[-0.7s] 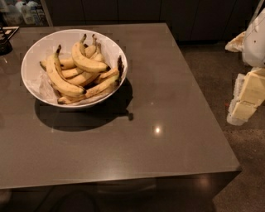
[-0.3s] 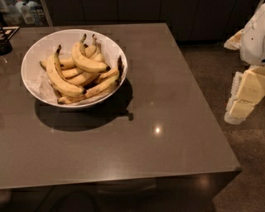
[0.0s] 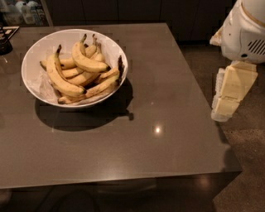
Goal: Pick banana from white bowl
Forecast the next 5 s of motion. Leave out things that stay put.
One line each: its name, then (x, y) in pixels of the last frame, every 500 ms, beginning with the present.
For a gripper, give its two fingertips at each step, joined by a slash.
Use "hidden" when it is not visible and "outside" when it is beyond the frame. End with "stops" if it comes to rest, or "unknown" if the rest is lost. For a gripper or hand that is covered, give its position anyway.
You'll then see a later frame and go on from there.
robot gripper: (219, 118)/(211, 42) (206, 113)/(195, 39) (188, 99)/(181, 26) (169, 79)/(166, 8) (154, 72)/(152, 3) (141, 71)/(138, 3) (135, 67)/(135, 1) (115, 60)/(120, 1) (103, 59)/(110, 5) (94, 64)/(104, 13) (83, 74)/(97, 25)

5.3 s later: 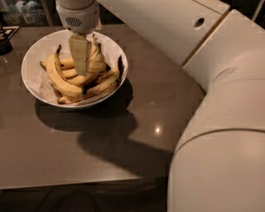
yellow banana: (86, 60) (86, 60) (86, 60) (87, 60) (87, 59) (87, 58) (83, 54) (84, 50) (87, 47) (90, 47) (91, 43)
robot gripper: (82, 74)/(96, 29) (78, 75)/(93, 33) (77, 75)/(88, 42) (78, 72)/(87, 48) (79, 71)/(87, 52) (78, 69)/(86, 53) (77, 64)/(84, 49) (77, 59)/(84, 45) (80, 58)/(85, 44) (85, 58)/(89, 45) (86, 53)/(91, 41)

